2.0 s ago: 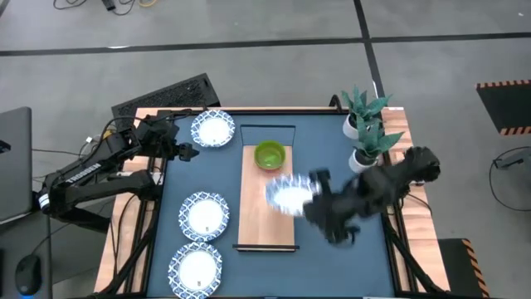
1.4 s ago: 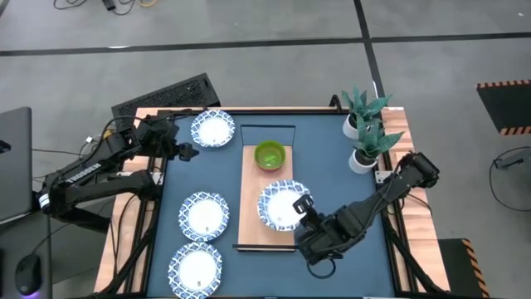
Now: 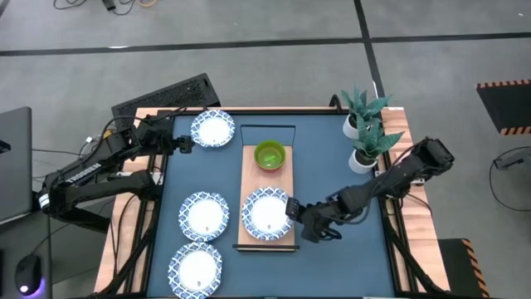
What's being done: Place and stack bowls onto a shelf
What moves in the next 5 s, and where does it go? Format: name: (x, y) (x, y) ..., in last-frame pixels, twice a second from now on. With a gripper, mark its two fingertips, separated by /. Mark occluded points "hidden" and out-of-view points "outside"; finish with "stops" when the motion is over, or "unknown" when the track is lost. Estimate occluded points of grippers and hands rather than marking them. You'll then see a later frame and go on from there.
robot's left gripper: (185, 143)/(195, 143) (185, 143)/(195, 143) (185, 143)/(196, 144) (187, 144)/(197, 145) (192, 138)/(204, 137) (199, 137)/(210, 132) (195, 142)/(206, 135) (203, 147)/(210, 137) (201, 143)/(204, 140) (203, 141)/(203, 141) (197, 131)/(197, 131)
robot's right gripper: (290, 219)/(290, 219) (291, 221)/(288, 220) (290, 220)/(288, 219) (293, 221)/(291, 219) (315, 222)/(314, 219) (316, 224)/(316, 221) (312, 218)/(313, 214) (311, 215)/(312, 211) (311, 214)/(312, 211) (311, 213)/(311, 210) (314, 179)/(316, 176)

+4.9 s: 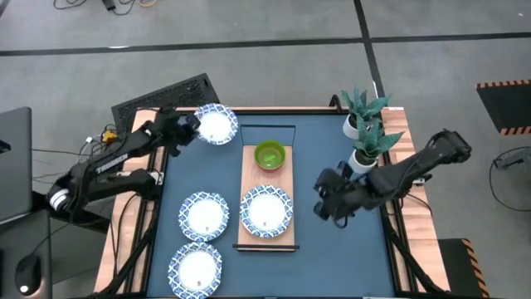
blue and white patterned bowl: (215, 124) (201, 105) (208, 110) (230, 122) (242, 130) (241, 130) (241, 130) (243, 130) (245, 130) (257, 160) (263, 197)
robot's left gripper: (200, 133)/(200, 133) (186, 122)/(186, 122) (188, 124)/(188, 124) (207, 127)/(207, 127) (219, 131)/(219, 131) (218, 131)/(218, 131) (218, 131)/(218, 131) (220, 132)/(220, 132) (218, 131)/(219, 131) (199, 141)/(202, 143) (195, 141)/(198, 142)
robot's right gripper: (313, 188)/(315, 185) (307, 141)/(314, 137) (267, 122)/(272, 118) (261, 126)/(266, 121) (259, 133)/(265, 127) (273, 130)/(280, 124) (263, 132)/(270, 126) (266, 130)/(266, 130) (266, 131)/(266, 131) (288, 153)/(288, 153) (279, 192)/(279, 192)

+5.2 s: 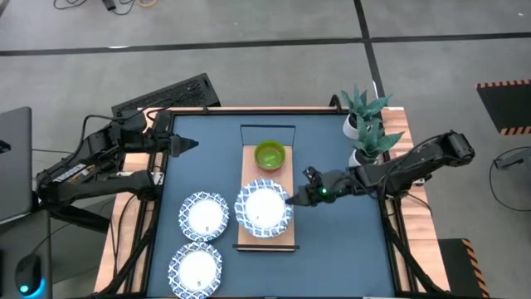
robot's left gripper: (195, 141)/(198, 143) (194, 140)/(198, 141) (197, 140)/(201, 141) (196, 140)/(201, 141) (196, 141)/(201, 142) (195, 143)/(200, 144) (195, 142)/(200, 143) (194, 141)/(199, 142) (194, 141)/(199, 142) (196, 143)/(201, 144) (191, 161)/(196, 164)
robot's right gripper: (285, 201)/(285, 201) (292, 208)/(292, 208) (291, 206)/(291, 206) (290, 206)/(292, 206) (291, 210)/(295, 211) (303, 221)/(308, 221) (303, 210)/(303, 210) (297, 215)/(297, 215) (296, 219)/(296, 219) stops

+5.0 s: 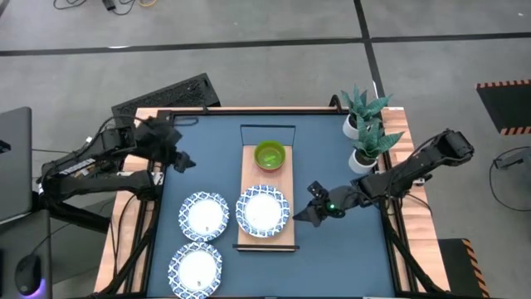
blue and white patterned bowl: (204, 216) (204, 216) (204, 216) (204, 216) (204, 214) (206, 203) (215, 175) (224, 151) (238, 139) (250, 136) (255, 135)
robot's left gripper: (191, 161)/(196, 164) (193, 178)/(197, 186) (200, 180)/(203, 192) (207, 186)/(208, 198) (205, 194)/(206, 199) (201, 192)/(201, 192) (201, 171)/(201, 171) (209, 142)/(209, 142) (221, 129)/(221, 129) (235, 130)/(235, 130) (237, 127)/(237, 127)
robot's right gripper: (293, 218)/(293, 218) (293, 219)/(293, 218) (293, 219)/(293, 218) (293, 219)/(293, 218) (293, 219)/(293, 218) (293, 217)/(294, 217) (288, 208)/(288, 208) (274, 170)/(274, 168) (272, 140)/(277, 132) (272, 140)/(277, 132) (274, 140)/(276, 136)

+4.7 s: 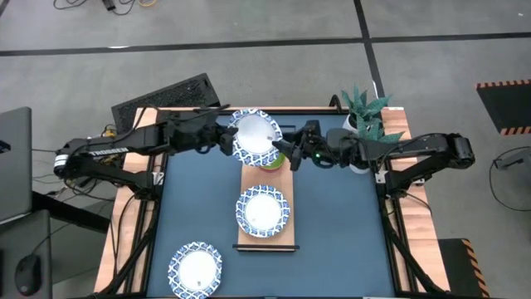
blue and white patterned bowl: (255, 137) (255, 135) (255, 143) (258, 173) (262, 203) (264, 214) stops
robot's left gripper: (237, 128)/(237, 128) (237, 127)/(237, 127) (221, 121)/(227, 128) (197, 123)/(204, 130) (201, 127)/(208, 135) (202, 128)/(209, 135) (202, 128)/(209, 135) (204, 132)/(211, 139) (196, 185)/(197, 194) (184, 218)/(184, 229) (187, 235)/(187, 244)
robot's right gripper: (273, 142)/(278, 134) (275, 138)/(275, 138) (275, 144)/(275, 144) (286, 196)/(286, 196) (279, 205)/(279, 205) (281, 203)/(282, 202) (278, 201)/(283, 198) (278, 194)/(284, 190) (279, 197)/(284, 192) (280, 204)/(285, 199) (280, 204)/(285, 199)

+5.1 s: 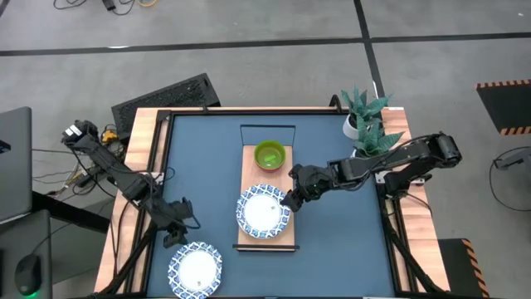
blue and white patterned bowl: (195, 271) (195, 271) (195, 271) (196, 272) (190, 252) (198, 204) (214, 179) (226, 194) (230, 197) (229, 191) (227, 192)
robot's left gripper: (187, 235)/(188, 244) (188, 240)/(188, 251) (189, 249)/(189, 257) (189, 253)/(189, 253) (175, 238)/(175, 238) (182, 190)/(182, 190) (193, 183)/(193, 183) (208, 195)/(208, 195) (212, 196)/(212, 196) (208, 190)/(208, 190) (206, 190)/(206, 190)
robot's right gripper: (280, 204)/(285, 199) (280, 204)/(286, 199) (281, 204)/(286, 199) (281, 204)/(286, 199) (281, 200)/(286, 195) (264, 190)/(267, 182) (270, 189)/(273, 182) (281, 183)/(285, 175) (284, 193)/(286, 184) (286, 202)/(289, 194) (282, 206)/(285, 198)

